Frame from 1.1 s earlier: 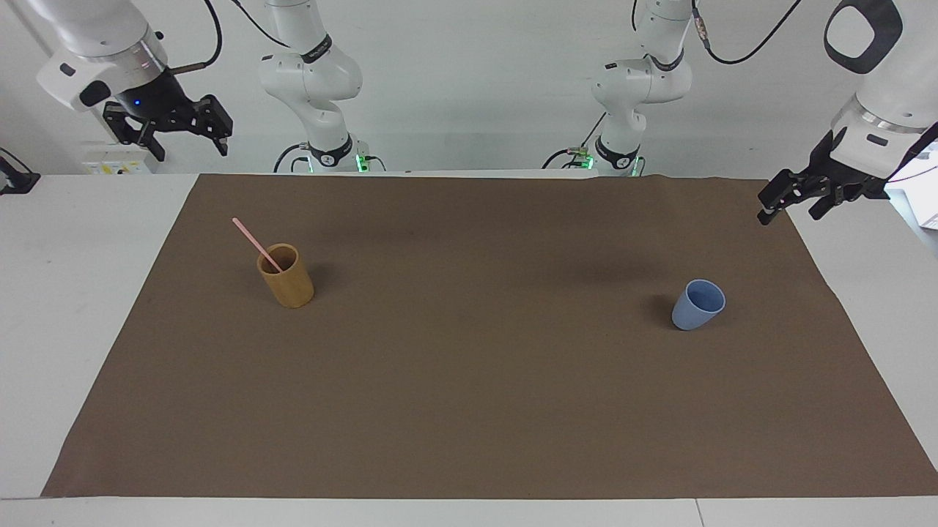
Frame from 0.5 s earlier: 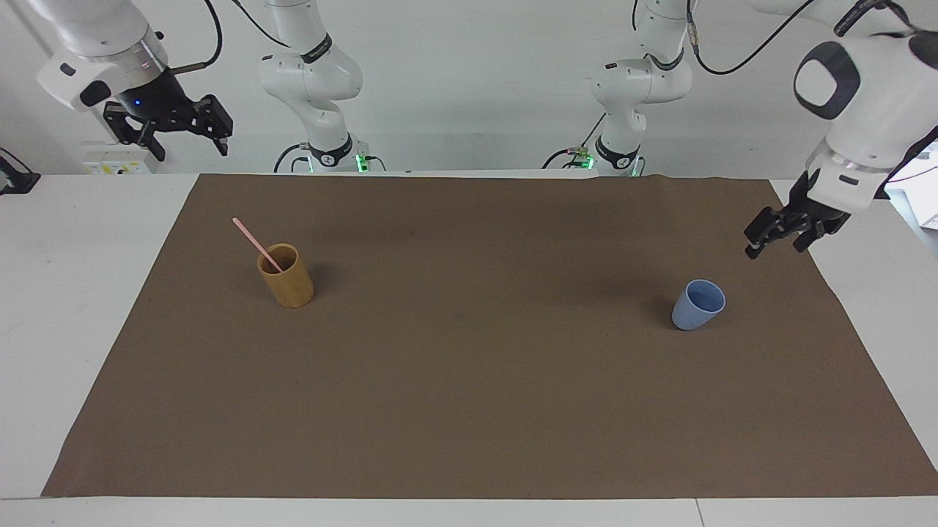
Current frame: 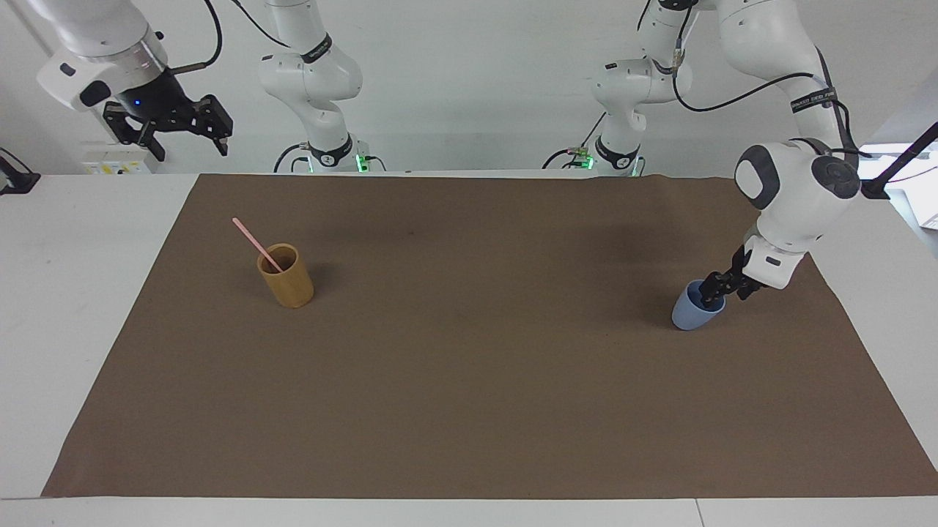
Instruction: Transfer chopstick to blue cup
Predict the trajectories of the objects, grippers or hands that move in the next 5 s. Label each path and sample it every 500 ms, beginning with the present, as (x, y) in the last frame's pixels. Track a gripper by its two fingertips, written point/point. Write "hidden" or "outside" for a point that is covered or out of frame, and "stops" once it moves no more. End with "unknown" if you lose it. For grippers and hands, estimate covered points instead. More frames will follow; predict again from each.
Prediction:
blue cup: (698, 305) (693, 306) (551, 291) (522, 293) stops
pink chopstick: (267, 256) (267, 256) (267, 256) (267, 256) (267, 256) (267, 256) (268, 256) (269, 257) (262, 238) (296, 200) (400, 171)
robot's left gripper: (708, 303)/(742, 295) (710, 302)/(712, 301) (567, 285)/(568, 285) (533, 286)/(549, 283) (614, 257)/(654, 244) (747, 244)/(789, 234) (741, 244)/(784, 234) (739, 240)/(783, 232) (746, 213)/(793, 205) stops
robot's right gripper: (164, 157)/(223, 152) (164, 157)/(223, 152) (164, 157)/(223, 152) (195, 193)/(249, 175) (231, 260)/(270, 235) (250, 260)/(276, 240) (253, 256)/(271, 242) (252, 253)/(265, 243) (255, 243)/(258, 241) (222, 159)/(226, 156) (385, 148)/(390, 146)

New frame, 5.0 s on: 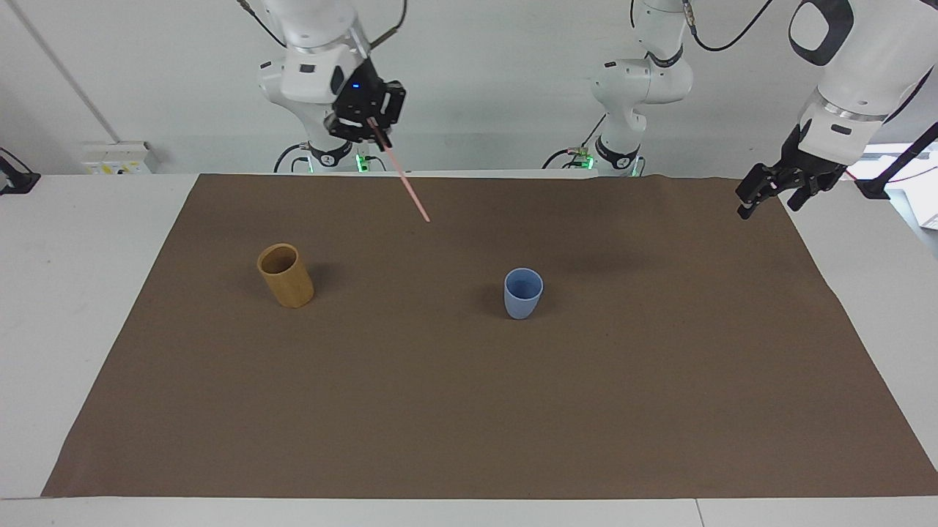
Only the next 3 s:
pink chopstick: (400, 171) (509, 217) (507, 240) (509, 255) (514, 265) stops
robot's right gripper: (385, 148)/(390, 146) (495, 195)/(499, 193) (497, 219)/(500, 218) (496, 229)/(500, 227) (480, 236)/(513, 224) (295, 211)/(350, 208) (156, 169)/(213, 172)

